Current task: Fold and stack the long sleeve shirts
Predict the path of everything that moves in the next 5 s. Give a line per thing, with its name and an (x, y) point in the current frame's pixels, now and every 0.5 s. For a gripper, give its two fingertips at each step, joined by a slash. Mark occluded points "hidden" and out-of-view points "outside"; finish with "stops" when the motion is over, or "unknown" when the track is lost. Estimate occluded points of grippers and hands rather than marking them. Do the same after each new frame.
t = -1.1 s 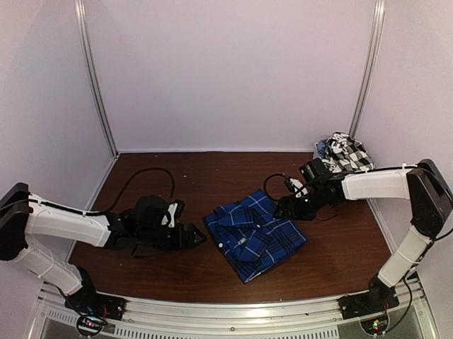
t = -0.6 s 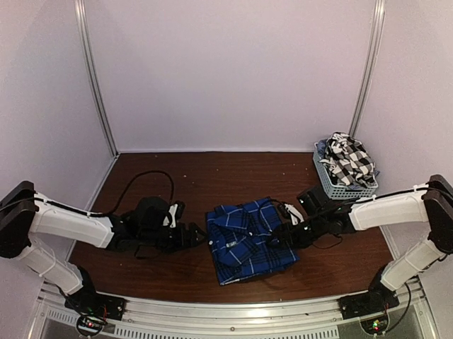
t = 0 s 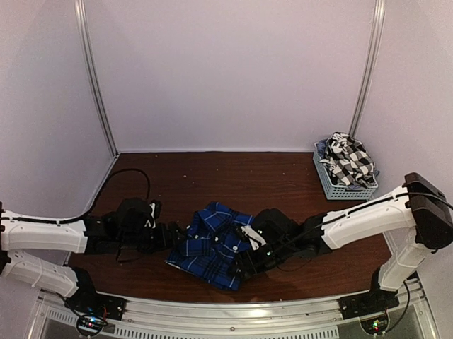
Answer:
blue plaid shirt: (215, 246) (217, 246) (219, 246) (225, 248) (221, 246) stops
left gripper: (187, 239)/(185, 232) (186, 260)/(184, 254) (193, 270)/(191, 264) (186, 250)/(184, 244) (193, 227)/(193, 221) (190, 212)/(189, 208) (196, 221)/(195, 217) (204, 232)/(204, 227) (208, 237)/(208, 232) (209, 237)/(208, 232) (200, 226)/(200, 221)
right gripper: (233, 276)/(230, 270) (251, 235)/(249, 229) (247, 230)/(246, 225) (261, 248)/(258, 243) (255, 264)/(252, 258) (244, 222)/(242, 218) (249, 234)/(247, 229) (252, 234)/(250, 229) (249, 226)/(248, 222) (249, 233)/(247, 229) (267, 229)/(264, 222)

